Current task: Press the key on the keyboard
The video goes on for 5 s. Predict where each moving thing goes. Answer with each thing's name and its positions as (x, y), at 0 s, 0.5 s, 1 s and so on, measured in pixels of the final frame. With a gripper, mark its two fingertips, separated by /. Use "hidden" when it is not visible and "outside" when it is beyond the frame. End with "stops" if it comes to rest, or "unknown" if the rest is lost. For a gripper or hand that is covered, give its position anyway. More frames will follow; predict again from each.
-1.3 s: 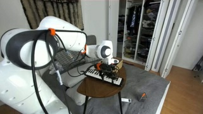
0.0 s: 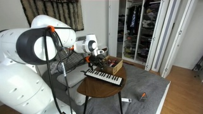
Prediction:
gripper: (101, 71)/(93, 71) (102, 71)/(94, 71) (97, 70)/(89, 69) (94, 69)/(86, 68) (93, 70)/(87, 69) (89, 71)/(87, 70) (88, 71)/(88, 71) (89, 70)/(89, 70) stops

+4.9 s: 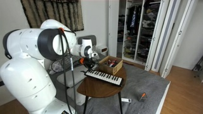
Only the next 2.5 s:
gripper: (90, 71)/(90, 71) (90, 71)/(90, 71) (90, 71)/(90, 71) (90, 70)/(90, 70) (89, 69)/(89, 69) (90, 68)/(87, 67)

